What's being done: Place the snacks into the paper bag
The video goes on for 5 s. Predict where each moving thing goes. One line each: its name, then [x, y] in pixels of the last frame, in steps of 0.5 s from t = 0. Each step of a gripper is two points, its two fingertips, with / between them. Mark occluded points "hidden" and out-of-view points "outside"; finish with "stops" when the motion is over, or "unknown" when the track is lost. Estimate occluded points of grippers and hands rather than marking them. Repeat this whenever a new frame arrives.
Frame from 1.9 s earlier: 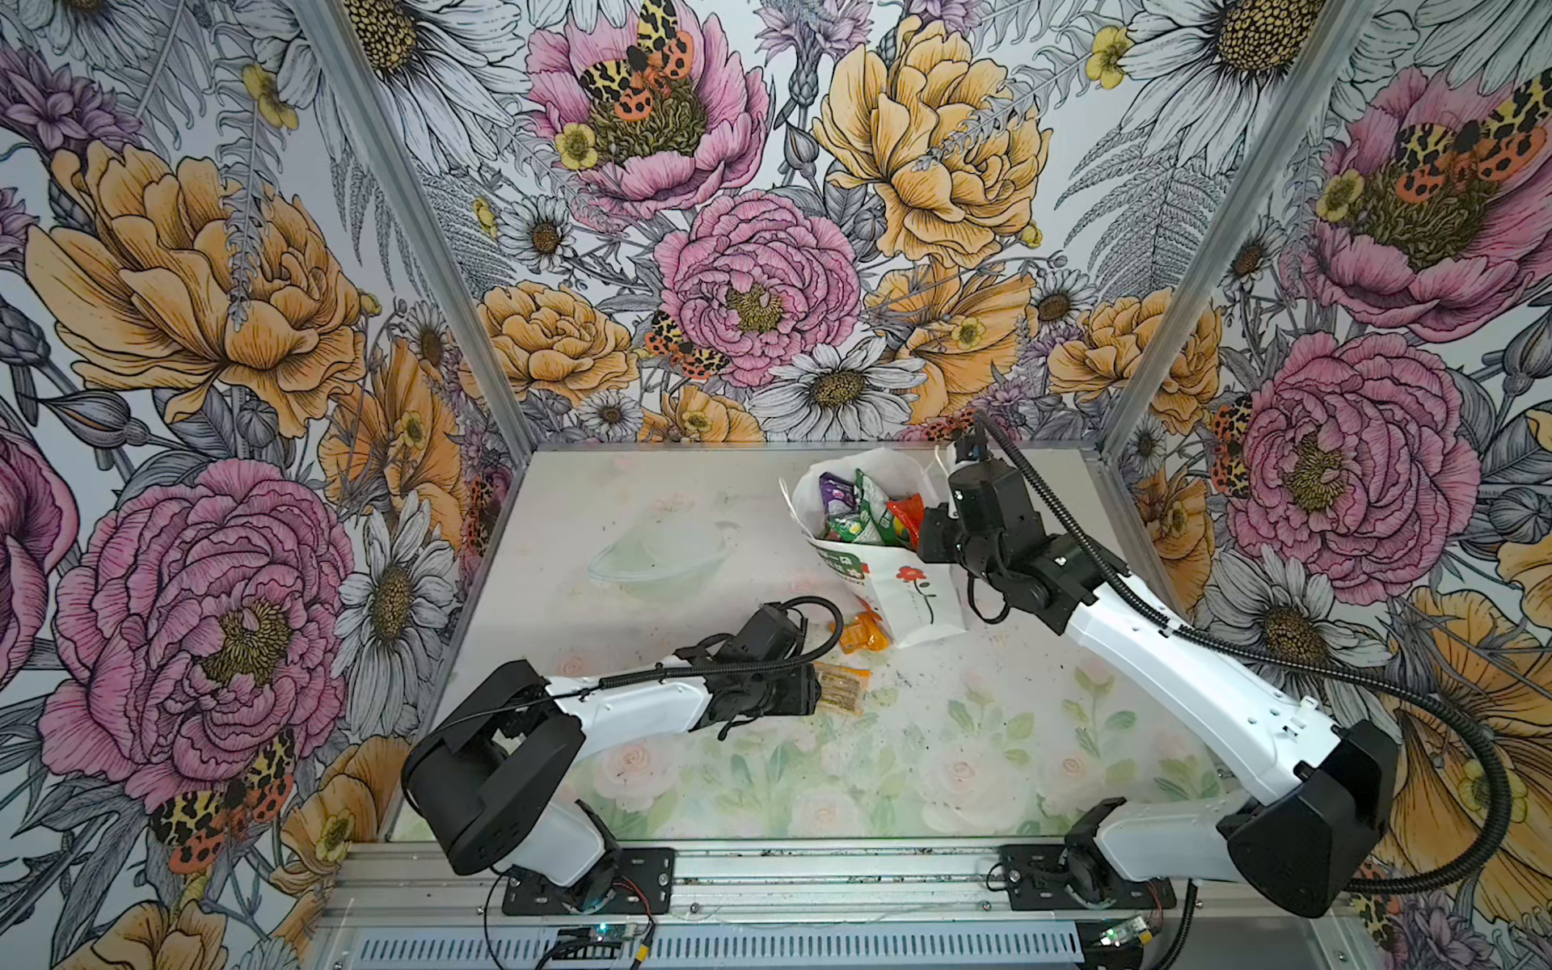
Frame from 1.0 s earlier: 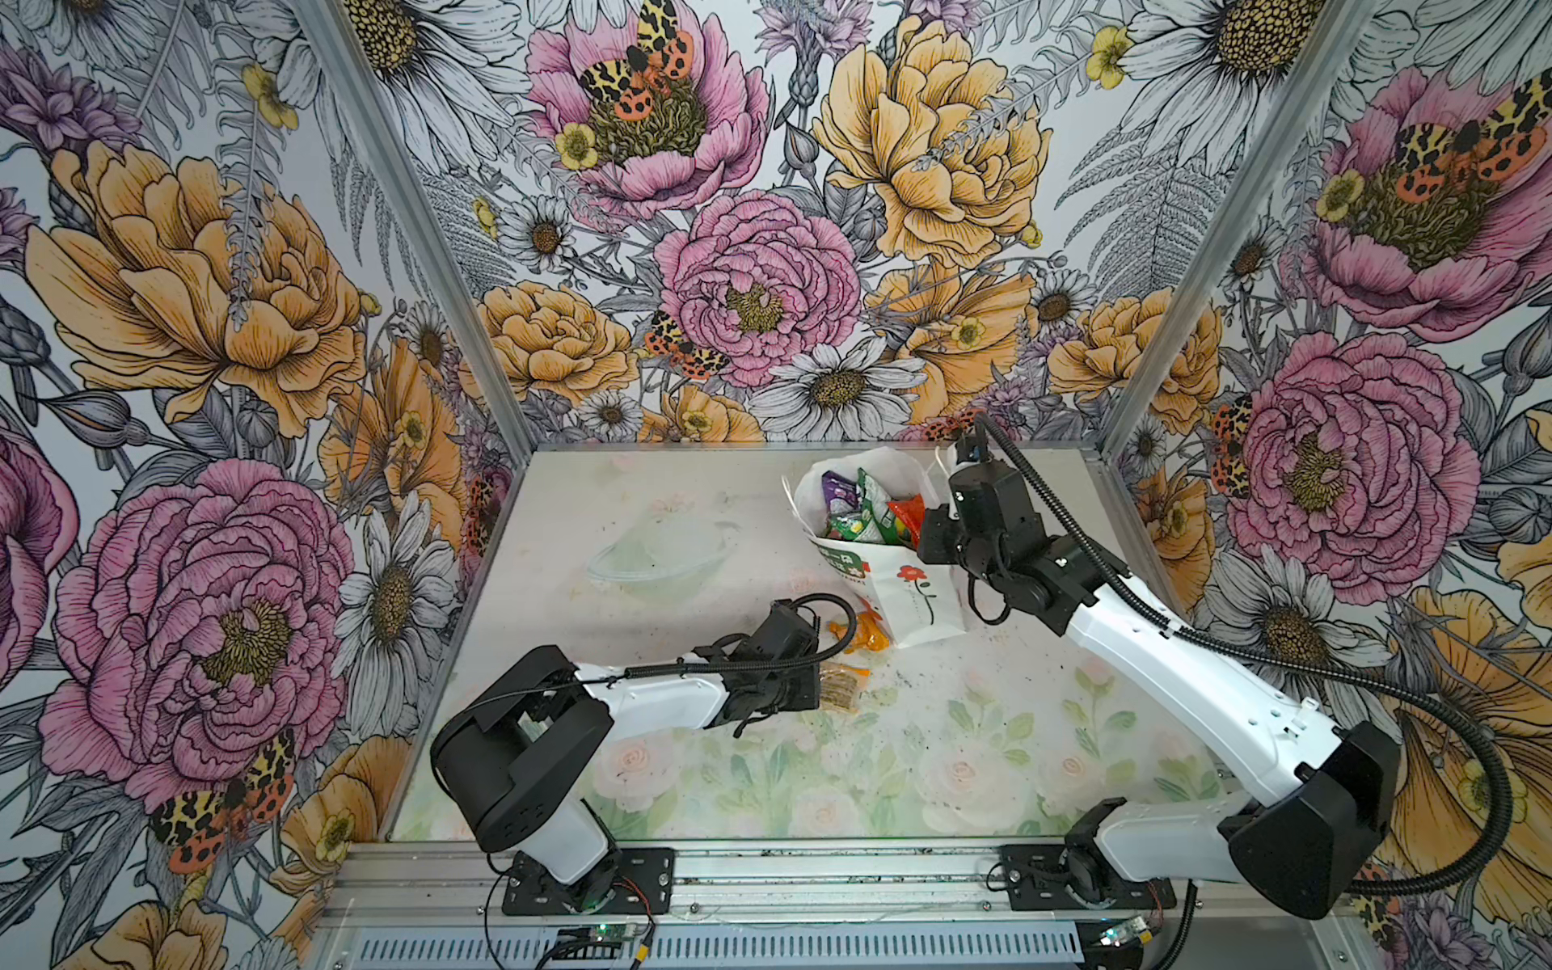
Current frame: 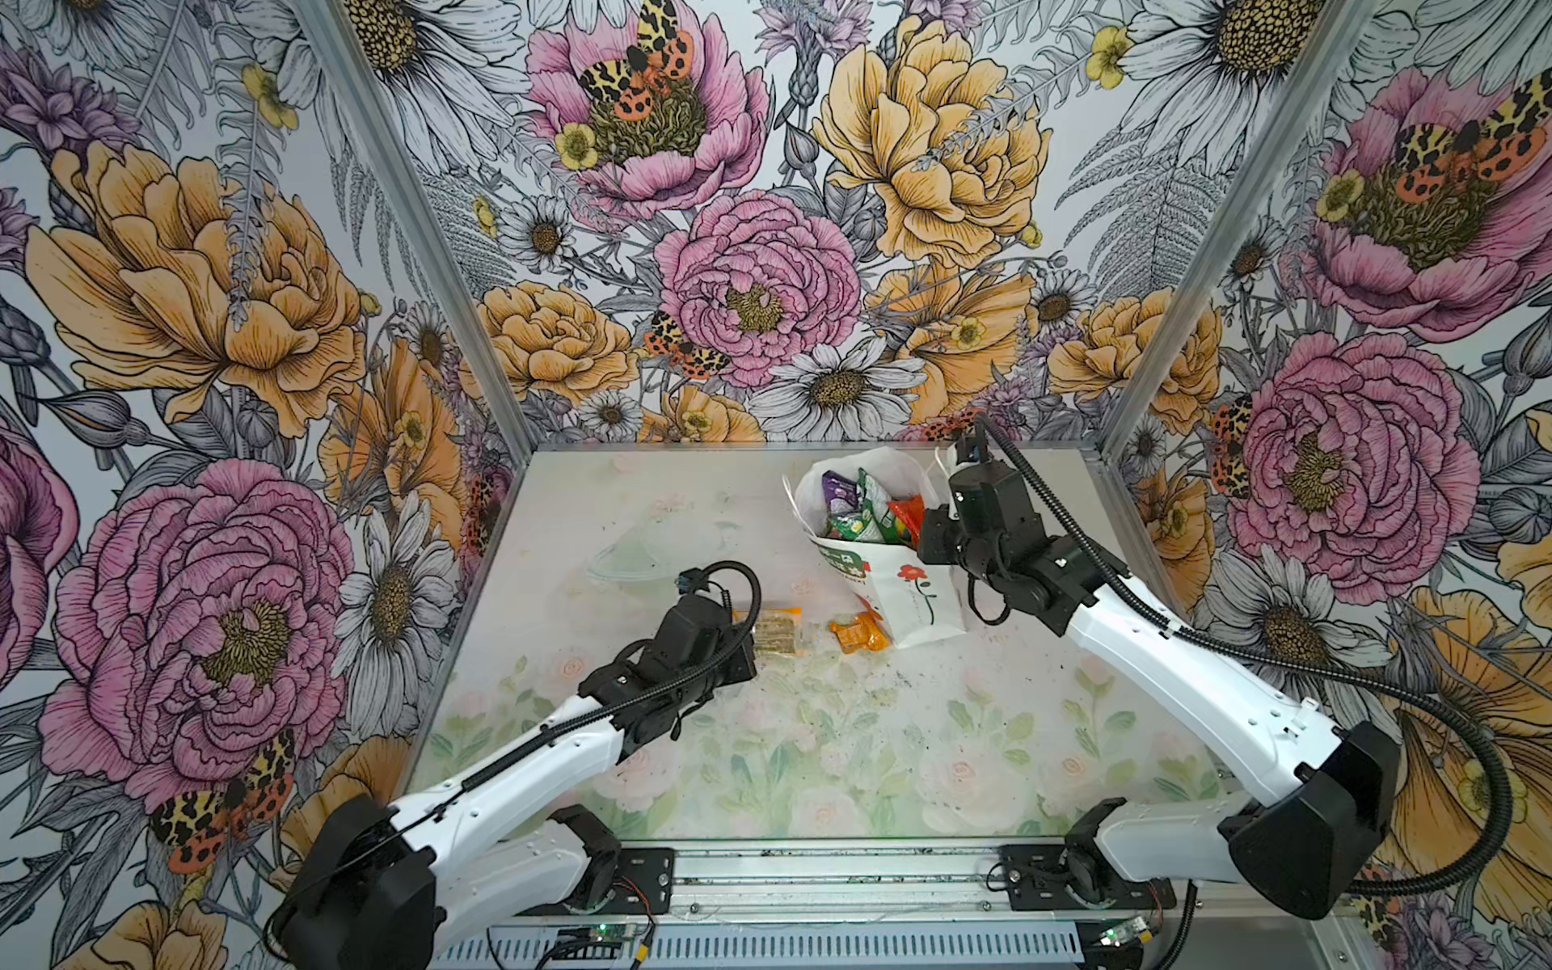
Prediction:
tan snack packet: [774, 630] [691, 551] [762, 482] [834, 456] [883, 487] [896, 500] [903, 505] [903, 510] [895, 514] [895, 530] [899, 533]
robot's left gripper: [748, 642]/[750, 641] [655, 567]/[657, 566] [719, 476]/[721, 476] [800, 458]/[802, 458] [851, 490]/[852, 490] [868, 502]/[869, 502] [882, 509]/[893, 509] [875, 504]/[903, 505] [826, 484]/[872, 485] [690, 488]/[735, 477] [689, 587]/[725, 569]

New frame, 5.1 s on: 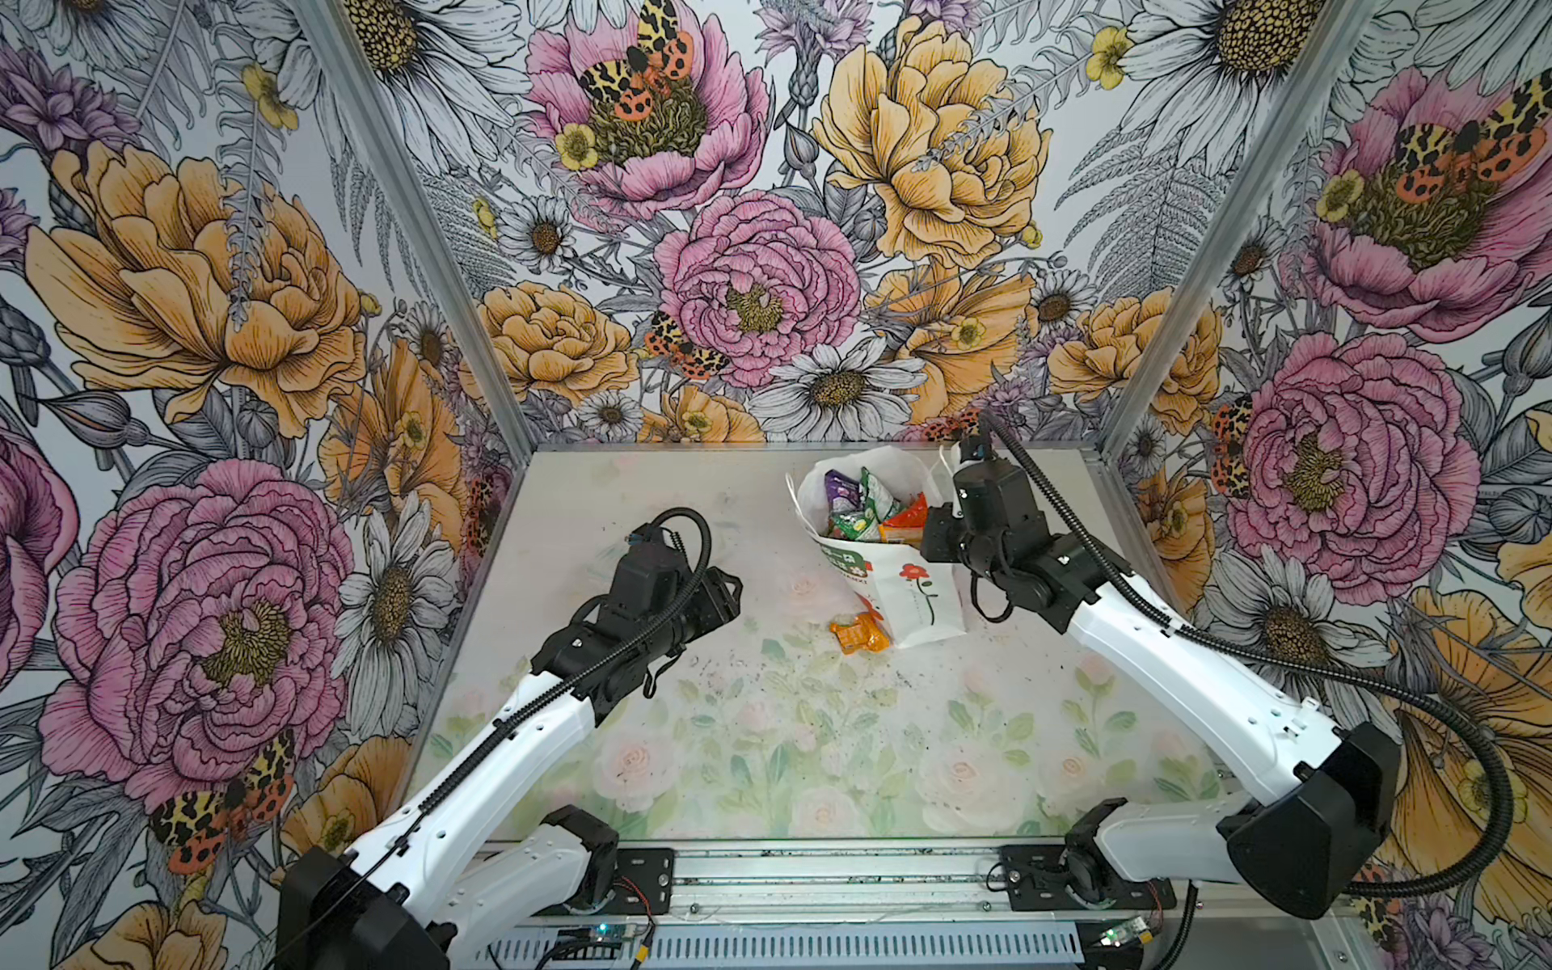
white paper bag with flower print: [883, 548] [897, 546] [912, 546] stops
orange snack packet: [858, 633] [858, 633] [861, 630] [864, 627] [869, 624] [861, 622] [846, 603] [832, 551] [862, 470] [909, 463] [934, 485]
robot's left gripper: [706, 604]/[741, 585] [783, 624]/[834, 637] [817, 609]/[861, 647] [839, 608]/[872, 648] [839, 634]/[860, 663] [835, 641]/[848, 657] [820, 634]/[835, 647] [809, 577]/[827, 590] [845, 485]/[864, 497] [887, 488]/[905, 498] [909, 514]/[927, 523]
robot's right gripper: [936, 515]/[938, 515] [955, 517]/[956, 517] [966, 524]/[968, 524] [974, 526]/[976, 526] [975, 526]/[977, 526] [975, 526]/[977, 527] [974, 526]/[975, 527] [969, 523]/[971, 523] stops

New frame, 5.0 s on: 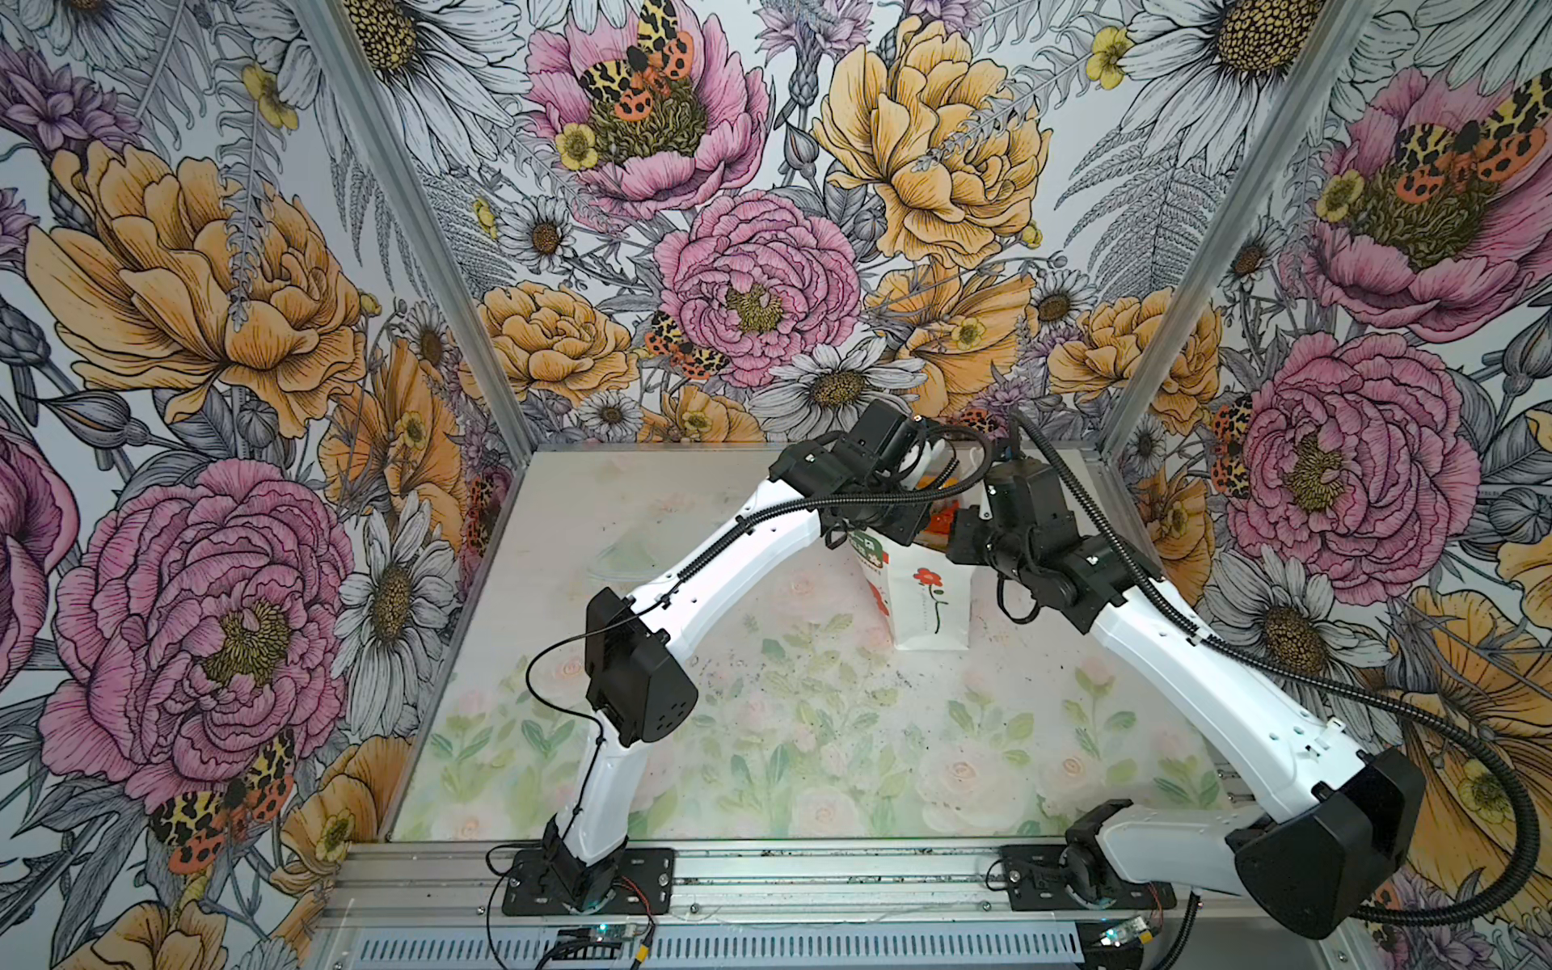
white paper bag with flower print: [914, 546] [914, 546] [914, 546] [914, 546] [889, 541] [857, 535] [824, 529] [823, 541] [811, 536] stops
orange snack packet: [934, 485] [938, 512] [936, 521] [932, 523] [908, 512] [880, 497] [851, 483] [835, 497] stops
robot's left gripper: [909, 514]/[927, 523] [908, 514]/[937, 529] [890, 504]/[933, 524] [816, 438]/[875, 448] [838, 461]/[845, 462] [847, 440]/[848, 440] [839, 426]/[839, 426] [810, 454]/[811, 454] [817, 437]/[818, 437] [790, 451]/[797, 451] [766, 453]/[793, 450]
robot's right gripper: [961, 520]/[963, 520] [961, 520]/[963, 520] [961, 520]/[963, 520] [961, 520]/[963, 520] [958, 517]/[960, 517] [937, 497]/[939, 497] [871, 467]/[873, 467] [850, 483]/[852, 483] [848, 490]/[850, 490] [838, 487]/[853, 488] [843, 464]/[886, 466]

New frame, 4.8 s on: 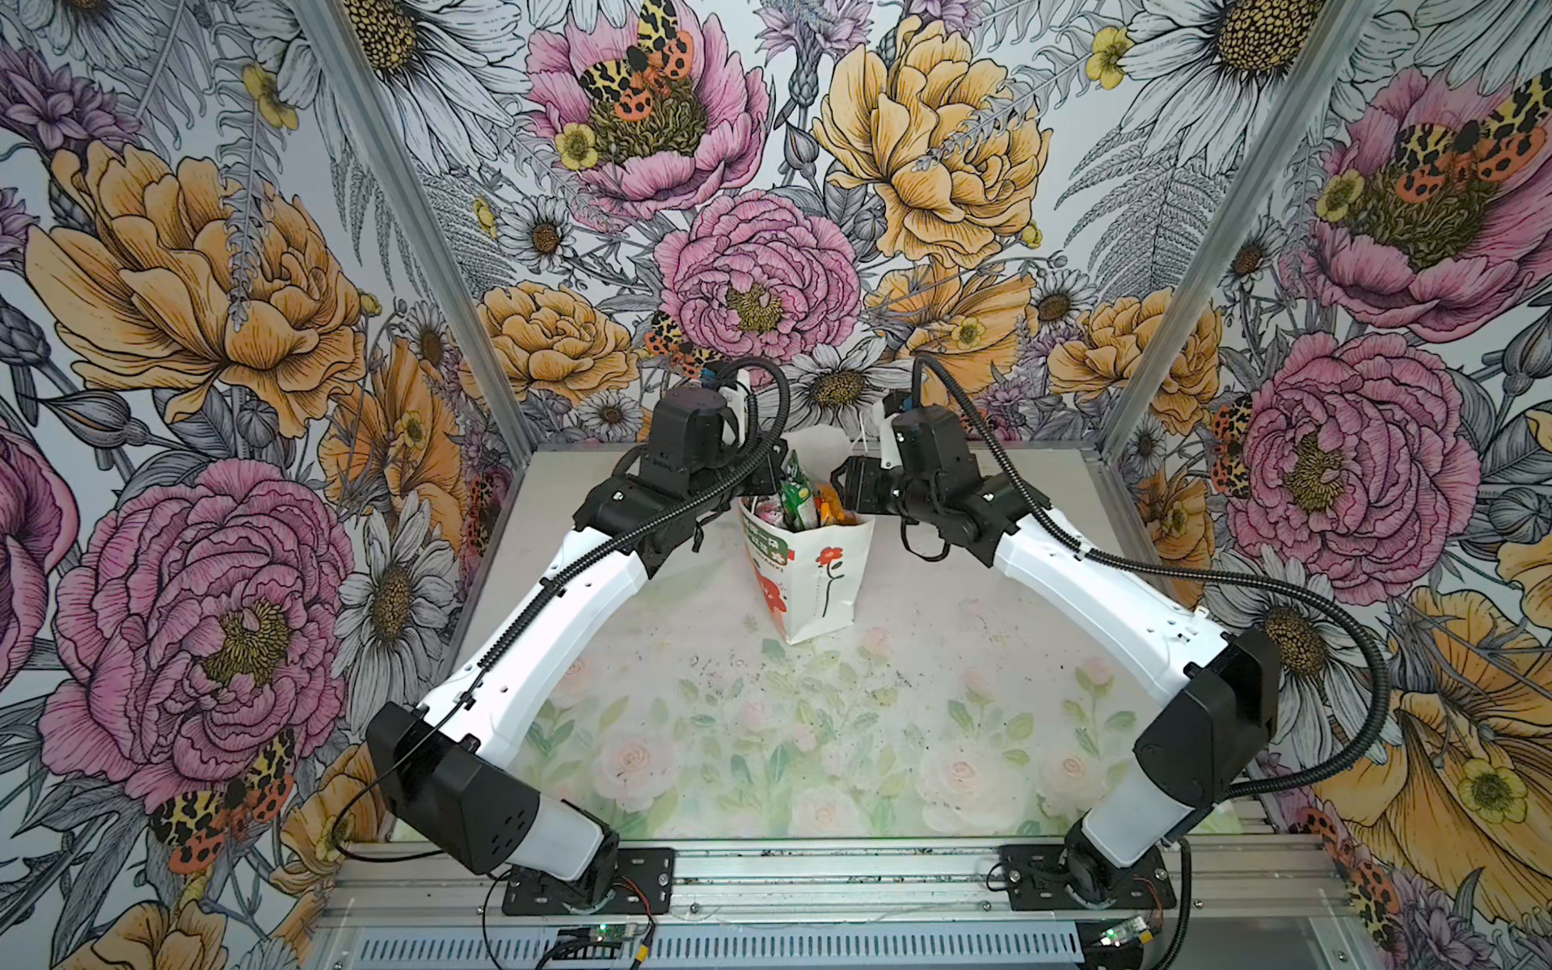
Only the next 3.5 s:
robot's left gripper: [773, 448]/[787, 447] [738, 451]/[789, 445] [649, 463]/[719, 452] [562, 582]/[629, 557] [563, 590]/[627, 576] [580, 563]/[641, 557] stops
robot's right gripper: [833, 476]/[868, 478] [886, 448]/[935, 453] [966, 469]/[1022, 477] [1032, 531]/[1093, 552] [1027, 559]/[1090, 574] stops

